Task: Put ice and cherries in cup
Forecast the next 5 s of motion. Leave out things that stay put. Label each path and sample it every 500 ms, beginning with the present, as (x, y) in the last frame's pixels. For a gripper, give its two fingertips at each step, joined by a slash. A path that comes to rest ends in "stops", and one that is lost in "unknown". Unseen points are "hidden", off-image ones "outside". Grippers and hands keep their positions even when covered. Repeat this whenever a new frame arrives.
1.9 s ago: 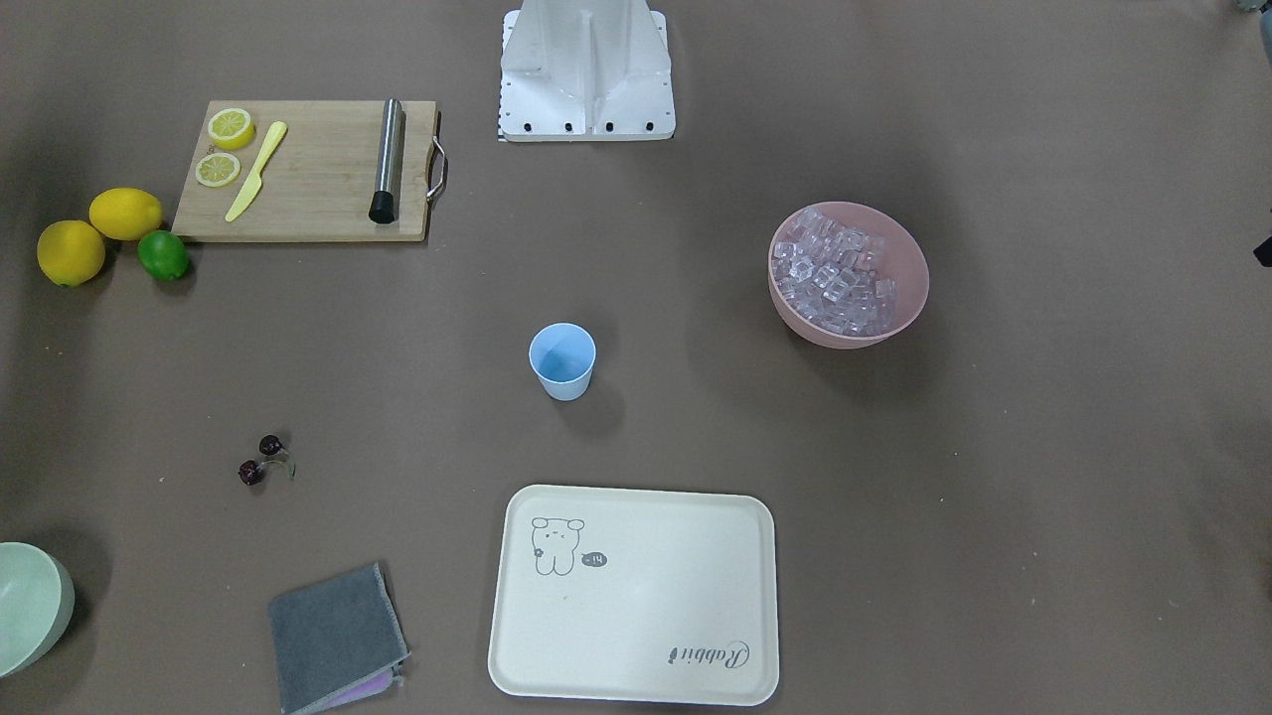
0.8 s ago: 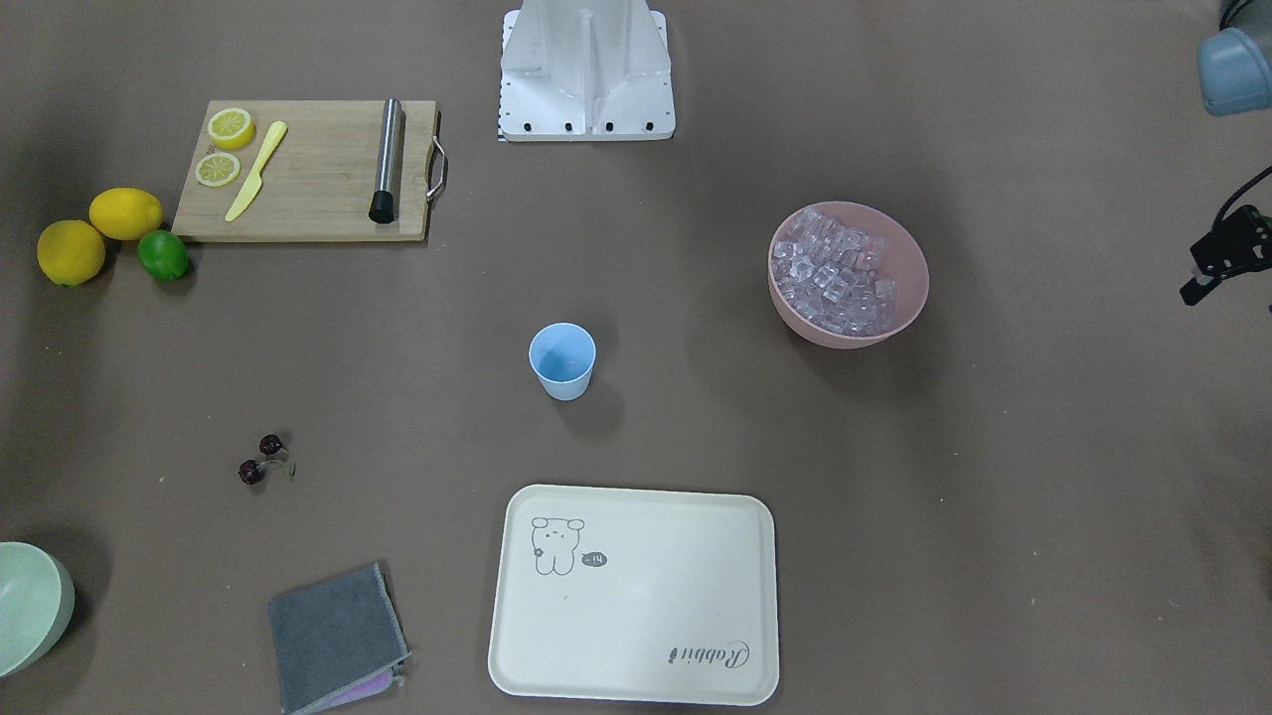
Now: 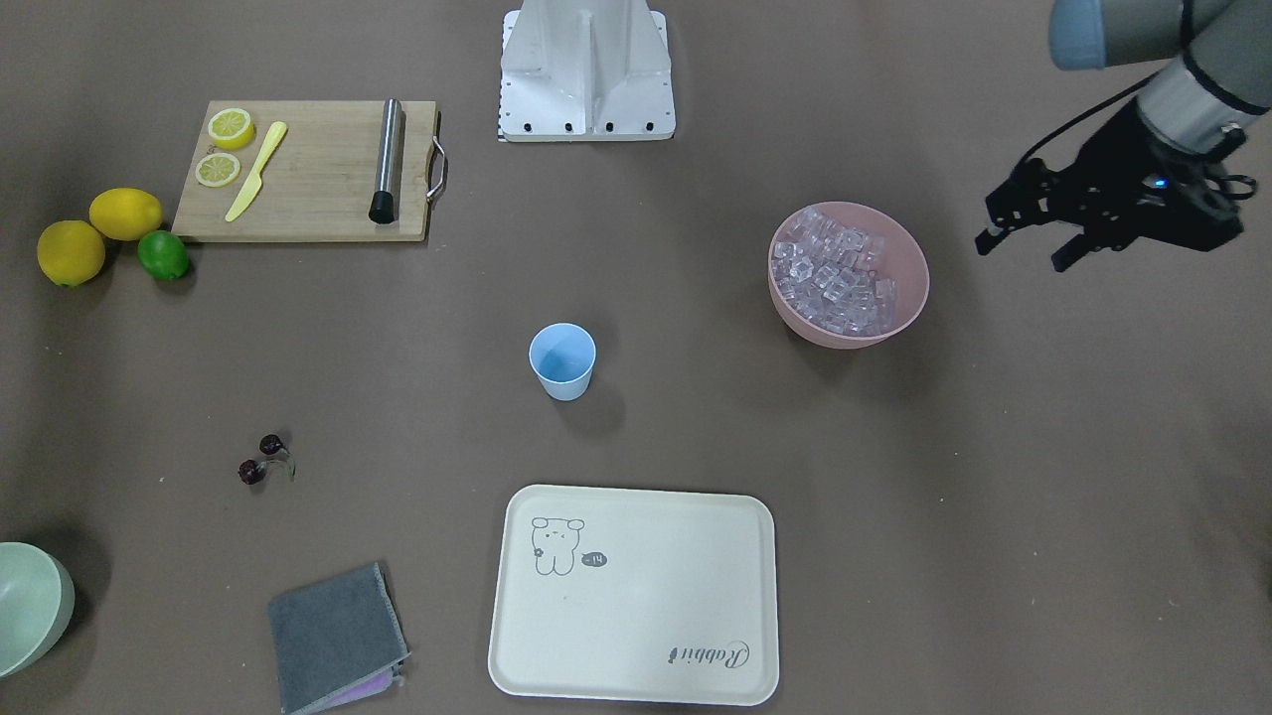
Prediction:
robot's left gripper: (1055, 268)/(984, 252) (922, 257)/(854, 250) (891, 266)/(825, 265) (878, 270)/(814, 271) (876, 275)/(813, 276) (868, 276)/(809, 276) (868, 274)/(809, 274) (880, 283)/(819, 285) (877, 289)/(816, 291) stops

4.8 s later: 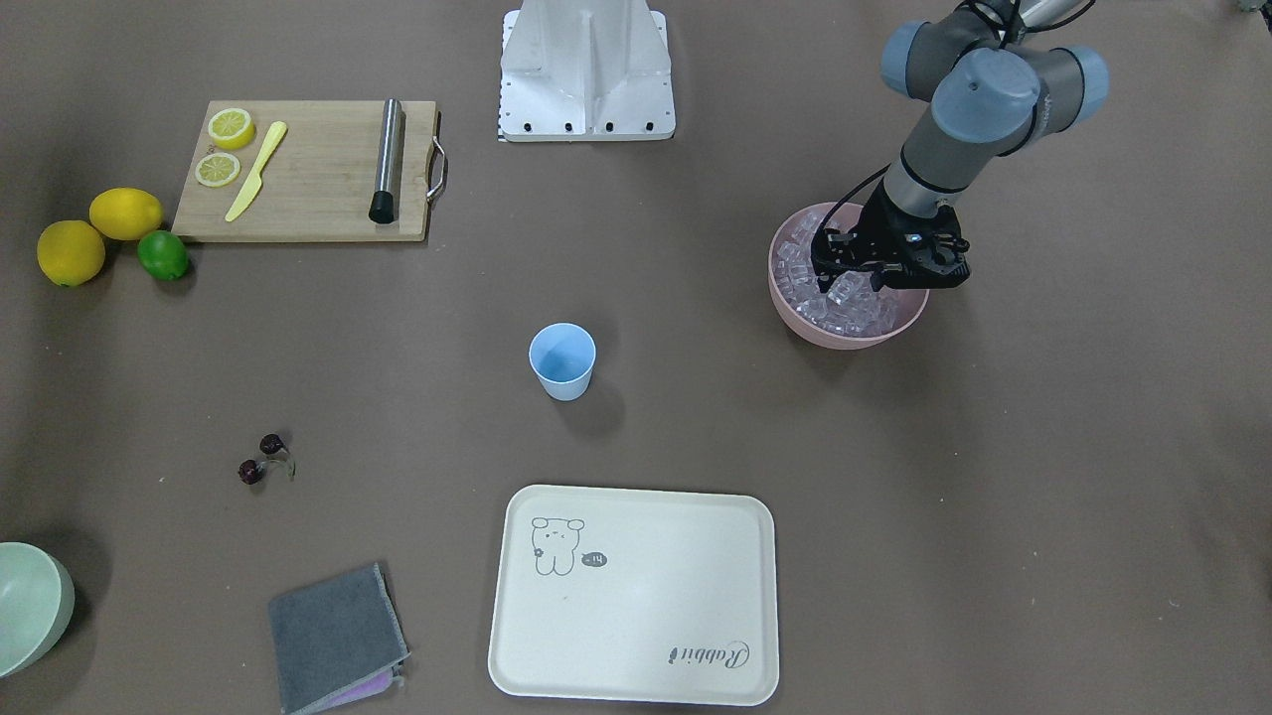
clear ice cube: (847, 288) (848, 287) (850, 287) (866, 292) (796, 325) (692, 369) (630, 376) (578, 374) (571, 366) (569, 358) (565, 354)
robot's left gripper: (871, 288)/(822, 289) (866, 288)/(824, 289) (861, 288)/(832, 288) (875, 292)/(845, 293) (835, 333)/(800, 333) (721, 371)/(683, 369) (634, 401)/(596, 399) (597, 382)/(561, 379) (598, 367)/(563, 365) (592, 359)/(556, 357) (586, 357)/(551, 354)

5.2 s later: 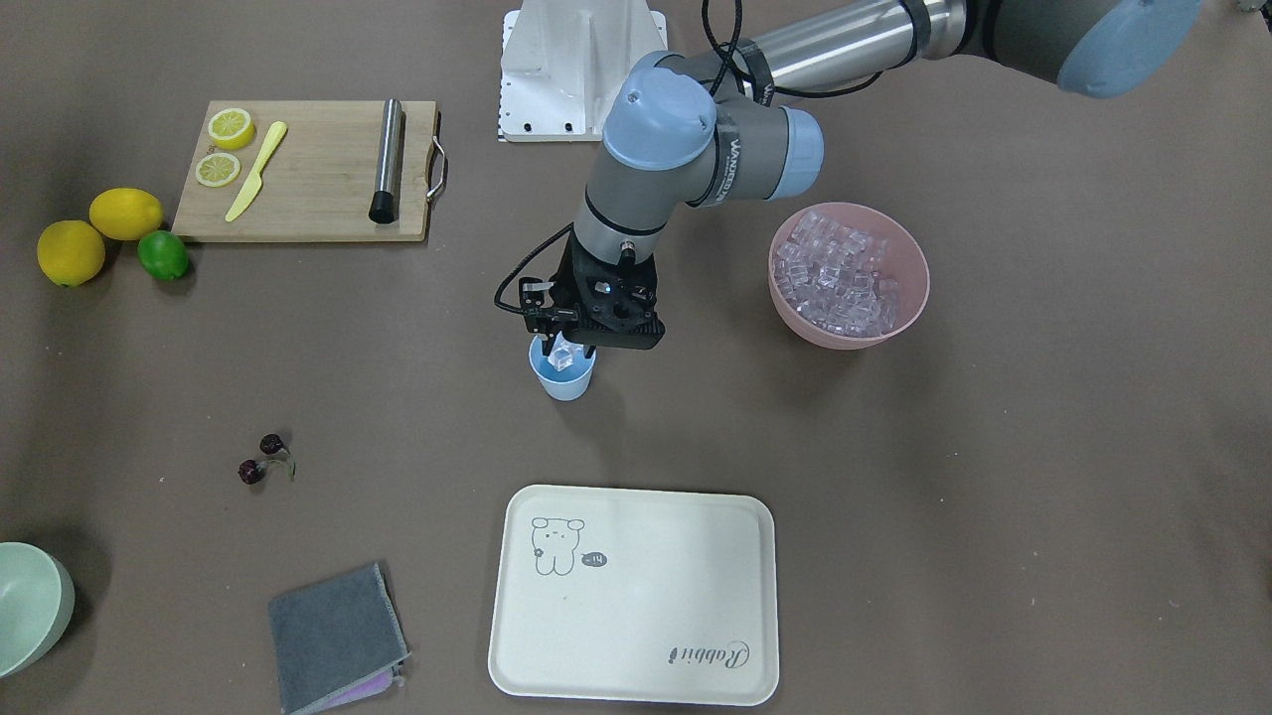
clear ice cube: (839, 270) (839, 270) (839, 270) (839, 270) (839, 270) (839, 270) (839, 270) (839, 270) (839, 270) (837, 272) (800, 278)
robot's left gripper: (585, 357)/(549, 354) (601, 357)/(534, 351) (732, 336)/(659, 332) (858, 302)/(792, 303) (872, 292)/(813, 288) (858, 284)/(803, 279) (862, 279)/(812, 274) (870, 278)/(821, 272) (860, 277)/(821, 272) (844, 276)/(826, 274) (836, 272)/(821, 269)

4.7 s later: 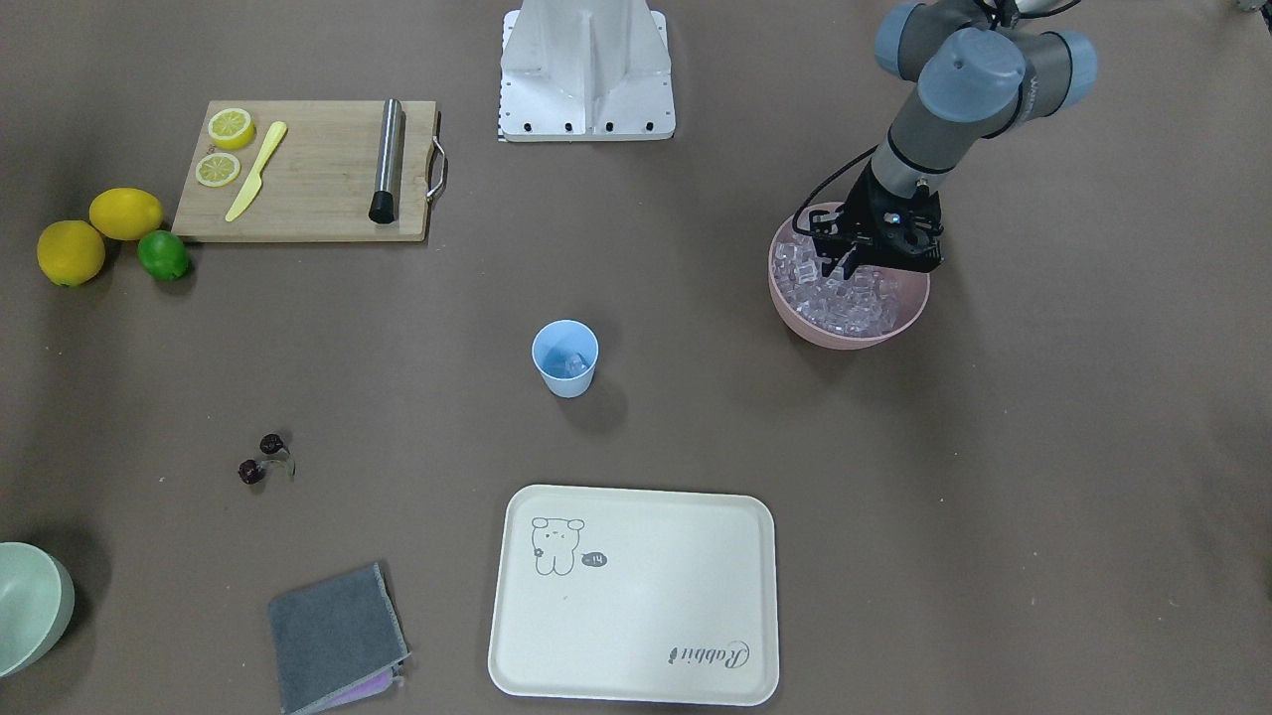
clear ice cube: (837, 272) (784, 280) (731, 288) (673, 299) (604, 320) (560, 338) (563, 349) (564, 358) stops
robot's left gripper: (841, 276)/(825, 274) (840, 269)/(824, 266) (809, 274)/(791, 270) (667, 300)/(647, 296) (589, 328)/(570, 325) (568, 337)/(549, 334) (573, 353)/(555, 351) (584, 366)/(550, 362) (620, 369)/(539, 359) (734, 381)/(654, 376) (921, 366)/(843, 359)
robot's right gripper: outside outside outside outside outside outside outside outside outside (126, 363)/(40, 384) (249, 388)/(168, 405)

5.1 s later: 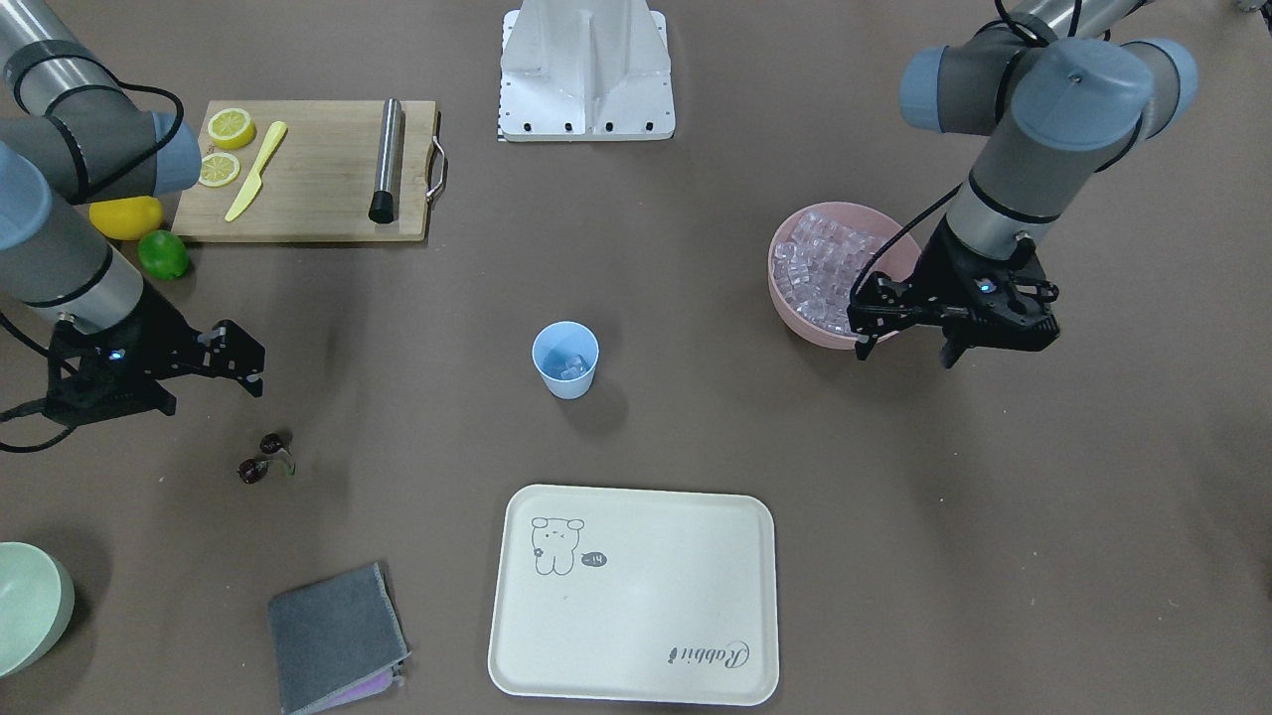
pair of dark cherries: (264, 459) (264, 459) (264, 459) (264, 459) (264, 459) (287, 457) (368, 432) (475, 387) (557, 344) stops
robot's right gripper: (259, 394)/(179, 412) (311, 427)/(241, 445) (315, 431)/(256, 446) (304, 440)/(262, 451) (294, 447)/(265, 455) (293, 453)/(276, 457) (379, 412)/(361, 416) (503, 363)/(487, 365) (577, 320)/(561, 323) (586, 314)/(571, 317) (584, 320)/(559, 325)

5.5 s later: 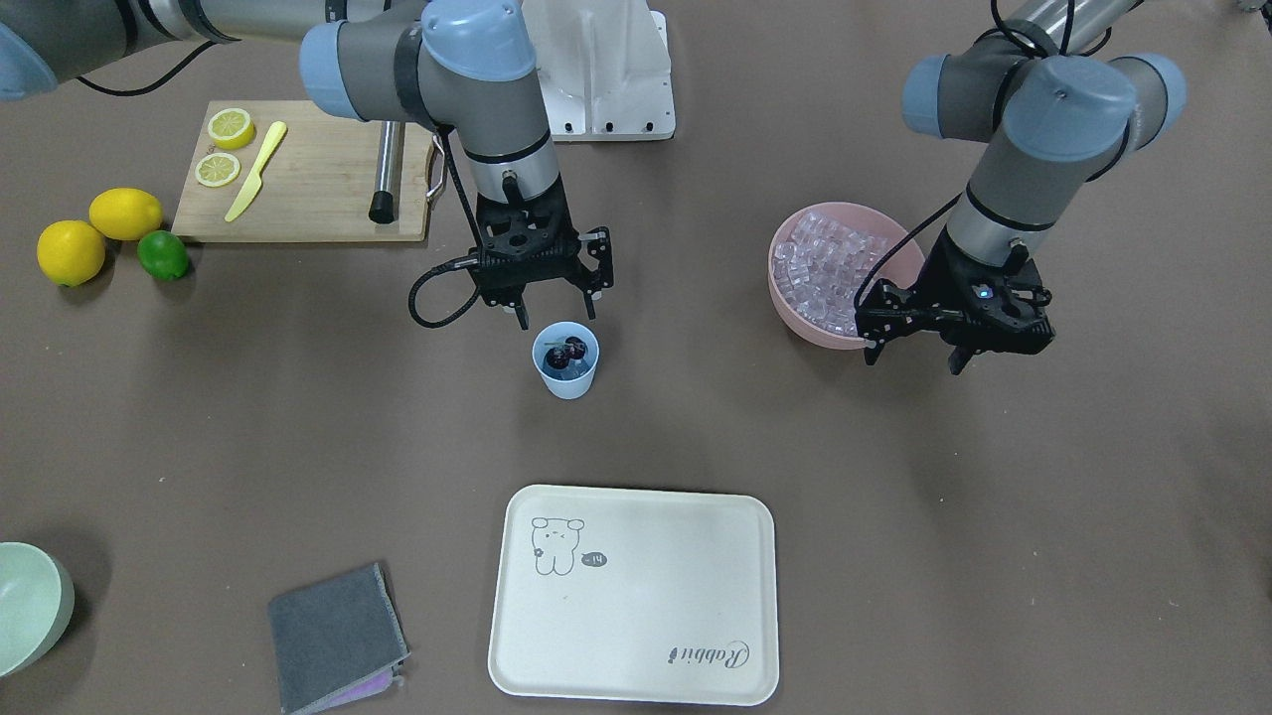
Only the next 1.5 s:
robot's left gripper: (967, 366)/(890, 359) (1143, 346)/(1061, 338) outside/(1245, 279) outside
robot's right gripper: (570, 331)/(501, 342) (387, 369)/(311, 384) (79, 359)/outside outside

